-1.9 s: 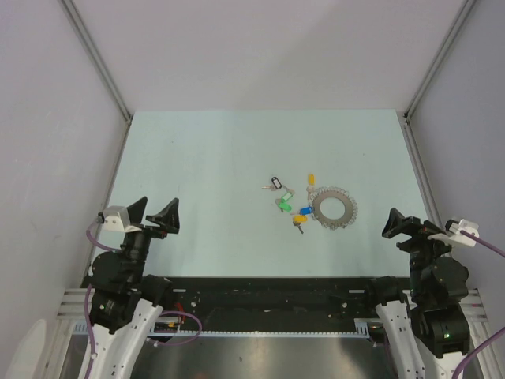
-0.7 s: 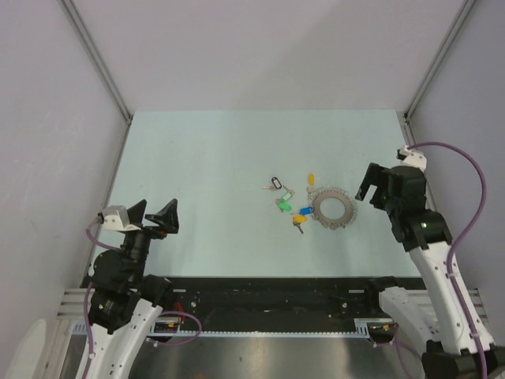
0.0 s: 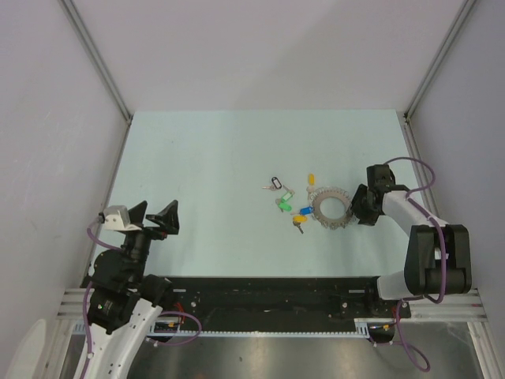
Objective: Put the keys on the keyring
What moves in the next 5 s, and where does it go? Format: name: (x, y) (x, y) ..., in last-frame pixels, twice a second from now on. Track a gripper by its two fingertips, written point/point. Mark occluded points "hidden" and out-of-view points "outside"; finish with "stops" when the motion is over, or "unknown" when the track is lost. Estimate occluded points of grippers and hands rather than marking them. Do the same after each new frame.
large metal keyring disc: (333, 208) (332, 208) (332, 208) (331, 207) (330, 202) (321, 190) (285, 197) (253, 207) (255, 207) (254, 207) (260, 213)
robot's left gripper: (146, 201)/(174, 199) (146, 201)/(174, 199) (145, 201)/(173, 199) (145, 201)/(173, 199) (149, 199)/(177, 200) (195, 174)/(219, 186) (219, 155)/(238, 174) (240, 165)/(251, 189) (244, 172)/(250, 201) (247, 178)/(250, 203) (250, 188)/(251, 196)
robot's right gripper: (348, 216)/(359, 221) (347, 220)/(352, 223) (349, 219)/(352, 220) (350, 218)/(350, 218) (346, 198)/(346, 198) (323, 170)/(323, 170) (290, 175)/(290, 175) (263, 191)/(263, 191) (259, 191)/(259, 191) (258, 192)/(258, 192) (257, 194)/(257, 194)

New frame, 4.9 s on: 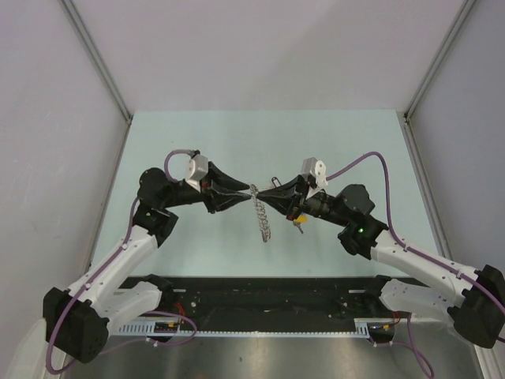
large metal keyring disc: (260, 213) (261, 212) (258, 213) (253, 212) (255, 206) (254, 212) (254, 218) (251, 223) (249, 220) (252, 218) (259, 213)
robot's left gripper: (250, 187)/(251, 195) (252, 191)/(253, 198) (254, 192)/(254, 200) (254, 195)/(254, 195) (249, 190)/(249, 190) (244, 200)/(244, 200) (246, 205)/(246, 205) (247, 207)/(247, 207) (247, 207)/(247, 207) (245, 200)/(247, 206) (236, 178)/(243, 193)
robot's right gripper: (257, 193)/(257, 193) (256, 194)/(256, 194) (256, 193)/(256, 193) (256, 194)/(256, 194) (266, 198)/(275, 182) (260, 201)/(267, 184) (256, 209)/(256, 196) (249, 208)/(249, 200) (247, 208)/(247, 203) (249, 204)/(249, 204) (257, 191)/(257, 191)

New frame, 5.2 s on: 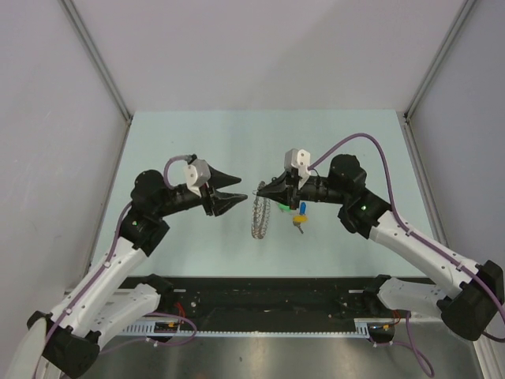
large metal keyring disc: (261, 210) (257, 205) (256, 208) (260, 211) (258, 210) (257, 211) (255, 211) (253, 219) (248, 223) (242, 223) (240, 223)
robot's left gripper: (241, 180)/(247, 195) (246, 184)/(250, 196) (250, 187)/(252, 196) (252, 191)/(252, 198) (252, 192)/(253, 197) (253, 196)/(253, 196) (253, 196)/(253, 196) (251, 200)/(251, 200) (246, 209)/(246, 209) (239, 215)/(239, 215) (235, 213)/(235, 213)
robot's right gripper: (257, 191)/(257, 191) (258, 189)/(258, 189) (259, 189)/(259, 189) (257, 191)/(257, 191) (255, 192)/(255, 192) (254, 193)/(254, 193) (253, 194)/(253, 193) (271, 201)/(281, 176) (287, 208)/(306, 191) (288, 214)/(307, 201) (292, 216)/(309, 208)

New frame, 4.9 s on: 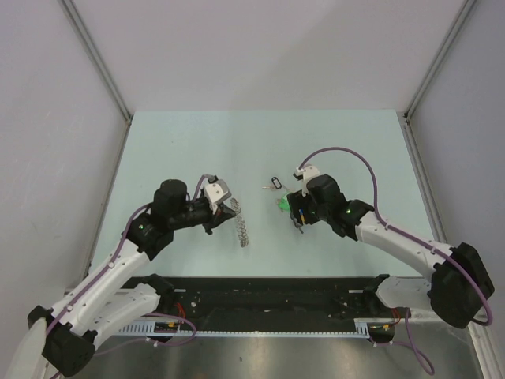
key with yellow tag: (299, 223) (299, 223) (299, 223) (300, 225) (299, 229) (297, 235) stops
robot's right gripper: (292, 216)/(309, 208) (293, 218)/(299, 216) (294, 220)/(298, 219) (295, 219)/(295, 219) (296, 224)/(296, 224) (293, 237)/(293, 237) (287, 235)/(292, 232) (292, 239)/(298, 235) (289, 233)/(293, 231) (291, 236)/(294, 235) (290, 236)/(293, 235)

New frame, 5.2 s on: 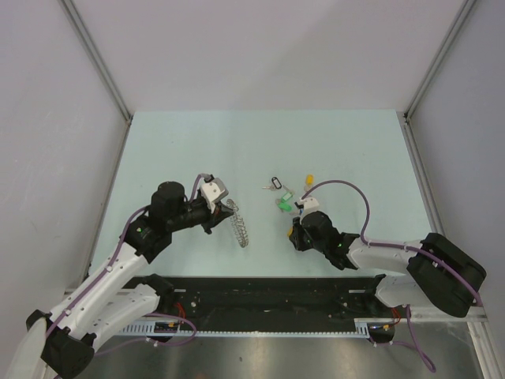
robot's right gripper: (290, 237)/(293, 236) (291, 237)/(293, 236) (291, 237)/(293, 236) (292, 237)/(292, 237) (290, 232)/(290, 232) (293, 236)/(293, 236) (301, 217)/(301, 217) (300, 231)/(300, 231) (280, 232)/(280, 231) (278, 228)/(281, 224) (280, 230)/(283, 226)

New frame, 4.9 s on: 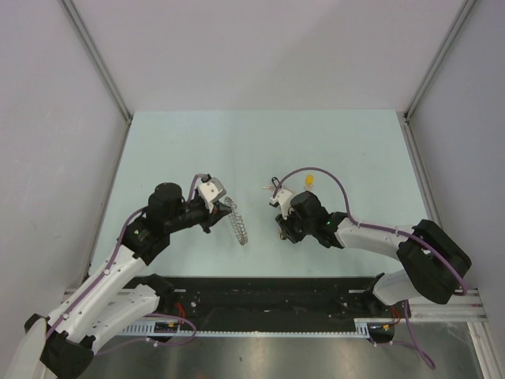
large metal keyring disc: (237, 221) (237, 221) (237, 221) (237, 221) (237, 221) (237, 221) (241, 226) (257, 226) (263, 232) (261, 233) (263, 238)
key with yellow tag: (285, 235) (285, 235) (285, 235) (285, 235) (285, 235) (285, 235) (283, 228) (283, 219) (279, 225) (275, 227) (272, 226)
robot's left gripper: (231, 209)/(231, 209) (231, 209)/(231, 209) (231, 209)/(231, 209) (231, 209)/(231, 209) (231, 209)/(231, 209) (231, 209)/(231, 209) (234, 213)/(234, 213) (255, 215)/(255, 215) (258, 218)/(258, 218) (259, 222)/(259, 222) (259, 224)/(259, 224)
robot's right gripper: (283, 233)/(286, 229) (278, 230)/(280, 228) (279, 232)/(280, 230) (279, 233)/(281, 231) (279, 232)/(281, 230) (280, 232)/(280, 232) (283, 227)/(283, 227) (280, 211)/(280, 211) (278, 223)/(278, 223) (274, 226)/(274, 226) (271, 223)/(271, 223)

